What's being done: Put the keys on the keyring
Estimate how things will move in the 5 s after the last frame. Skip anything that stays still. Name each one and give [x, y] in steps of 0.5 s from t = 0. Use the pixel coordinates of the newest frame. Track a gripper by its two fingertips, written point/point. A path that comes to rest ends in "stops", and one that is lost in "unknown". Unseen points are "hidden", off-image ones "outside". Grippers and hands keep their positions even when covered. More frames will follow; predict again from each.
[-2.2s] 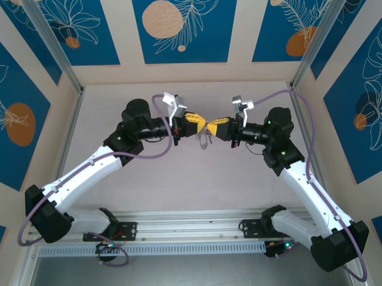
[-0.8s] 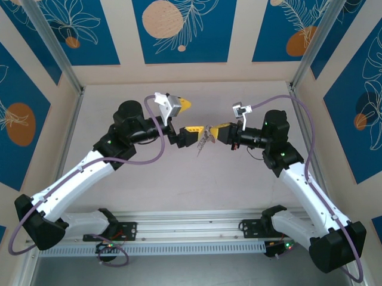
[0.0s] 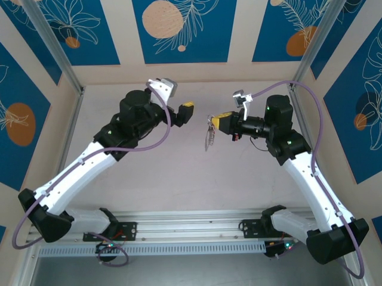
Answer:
metal keyring with oval plate: [209, 134] [211, 127] [211, 130] [211, 129] [211, 129] [205, 129] [202, 128] [202, 130] [203, 130] [202, 129] [196, 129]
red-headed key: [212, 131] [216, 126] [215, 127] [214, 126] [214, 126] [209, 125] [206, 124] [207, 124] [207, 123] [207, 123] [201, 123]
robot's left gripper: [168, 90]/[191, 103] [187, 92]/[202, 114] [190, 100]/[197, 114] [185, 106]/[197, 112] [192, 110]/[196, 114] [199, 110]/[201, 115] [202, 112]/[204, 116] [203, 113]/[204, 115] [204, 113]/[204, 113] [203, 112]/[203, 112] [197, 112]/[197, 112]
robot's right gripper: [213, 119]/[213, 119] [216, 114]/[216, 114] [216, 116]/[216, 116] [216, 115]/[216, 115] [214, 115]/[214, 115] [209, 114]/[209, 114] [206, 113]/[206, 113] [205, 116]/[205, 116] [205, 116]/[205, 115] [221, 123]/[224, 120] [210, 133]/[214, 129]

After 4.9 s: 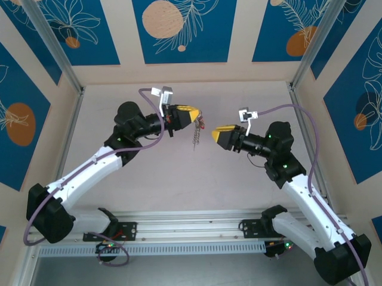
metal keyring with oval plate: [197, 130] [194, 127] [192, 124] [189, 125] [187, 124] [191, 124] [195, 122] [198, 124] [198, 125] [192, 122] [186, 121]
red-headed key: [202, 123] [198, 119] [196, 116] [197, 115] [198, 114] [199, 117] [201, 118] [203, 118] [203, 117] [202, 114] [201, 113]
robot's left gripper: [198, 112]/[198, 112] [193, 110]/[193, 110] [190, 105]/[190, 105] [193, 106]/[193, 106] [195, 105]/[195, 105] [196, 105]/[196, 105] stops
robot's right gripper: [213, 132]/[217, 129] [207, 132]/[211, 127] [202, 123]/[207, 118] [194, 119]/[199, 113] [187, 119]/[188, 119] [194, 130]/[197, 125] [212, 124]/[216, 121] [208, 114]/[210, 112] [204, 114]/[205, 111] [202, 112]/[202, 112] [199, 112]/[199, 112]

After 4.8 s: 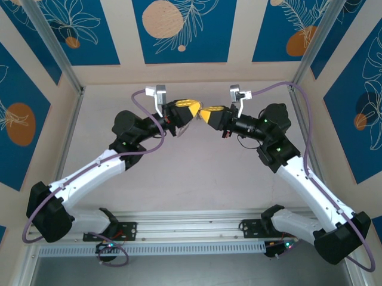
metal keyring with oval plate: [187, 122] [185, 119] [209, 129] [205, 126] [196, 120] [195, 120] [193, 121] [193, 122] [204, 123] [211, 126] [210, 128]
red-headed key: [201, 113] [200, 112] [208, 118] [201, 116] [204, 114] [203, 113] [203, 114] [203, 114] [210, 116] [215, 119] [214, 120]
robot's left gripper: [199, 104]/[199, 104] [199, 104]/[199, 104] [200, 106]/[200, 106] [199, 102]/[199, 102] [197, 100]/[197, 100] [198, 100]/[198, 100] [198, 101]/[198, 101] [198, 100]/[198, 100] [195, 98]/[199, 106] [196, 96]/[202, 108] [200, 100]/[204, 111]
robot's right gripper: [201, 112]/[201, 112] [198, 111]/[198, 111] [216, 111]/[217, 110] [209, 108]/[210, 105] [204, 106]/[204, 103] [202, 103]/[203, 100] [202, 102]/[202, 100] [202, 101]/[202, 101] [209, 102]/[209, 102] [216, 103]/[216, 103] [212, 107]/[212, 107]

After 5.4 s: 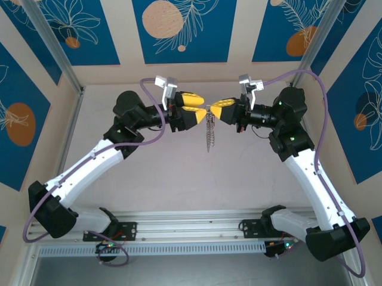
metal keyring with oval plate: [210, 129] [204, 123] [203, 123] [206, 124] [202, 124] [198, 125] [197, 126] [195, 127] stops
red-headed key: [213, 120] [212, 119] [211, 117] [211, 118] [208, 115] [205, 112] [204, 110] [203, 109] [203, 110] [204, 112] [205, 113]
robot's left gripper: [203, 100]/[205, 111] [205, 102]/[206, 108] [206, 103]/[207, 105] [207, 105]/[207, 105] [203, 103]/[203, 103] [201, 102]/[201, 102] [201, 102]/[201, 102] [201, 101]/[201, 101] [200, 100]/[200, 100] [202, 102]/[202, 102] [202, 103]/[202, 103]
robot's right gripper: [212, 107]/[212, 107] [211, 106]/[211, 106] [209, 106]/[209, 106] [209, 106]/[209, 106] [217, 106]/[218, 102] [211, 115]/[213, 110] [199, 116]/[201, 113] [195, 118]/[195, 118] [191, 121]/[192, 119] [215, 119]/[218, 114] [214, 114]/[216, 109]

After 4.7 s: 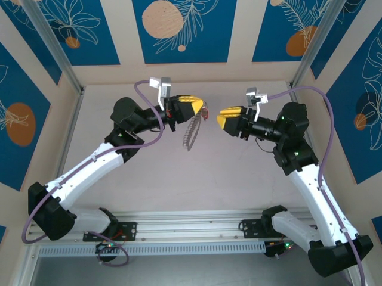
metal keyring with oval plate: [193, 128] [196, 128] [199, 128] [202, 127] [190, 130] [189, 128] [192, 128] [196, 128] [200, 127] [201, 127] [202, 126]
robot's right gripper: [218, 117]/[220, 113] [210, 112]/[211, 108] [205, 112]/[206, 109] [205, 111]/[205, 111] [200, 113]/[200, 113] [199, 117]/[199, 113] [220, 120]/[221, 116] [218, 114]/[219, 110] [209, 112]/[209, 108] [206, 109]/[206, 107] [205, 107]/[205, 107]

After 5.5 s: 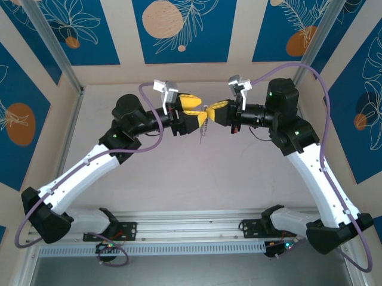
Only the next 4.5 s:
metal keyring with oval plate: [204, 125] [204, 129] [205, 133] [206, 135] [203, 129] [201, 123] [201, 124] [201, 125] [195, 124] [189, 123]
red-headed key: [207, 120] [207, 123] [208, 127] [209, 128] [208, 120] [207, 111] stops
robot's left gripper: [201, 102]/[206, 114] [197, 108]/[201, 116] [202, 115]/[204, 123] [206, 119]/[206, 121] [206, 114]/[206, 114] [203, 106]/[203, 106] [204, 107]/[204, 107] [206, 108]/[206, 108] [206, 106]/[206, 106] [205, 104]/[205, 104]
robot's right gripper: [207, 110]/[207, 110] [208, 120]/[208, 120] [207, 122]/[207, 122] [207, 121]/[207, 121] [211, 117]/[214, 113] [222, 121]/[225, 116] [211, 122]/[214, 115] [206, 115]/[208, 111] [207, 115]/[207, 115] [201, 119]/[201, 119]

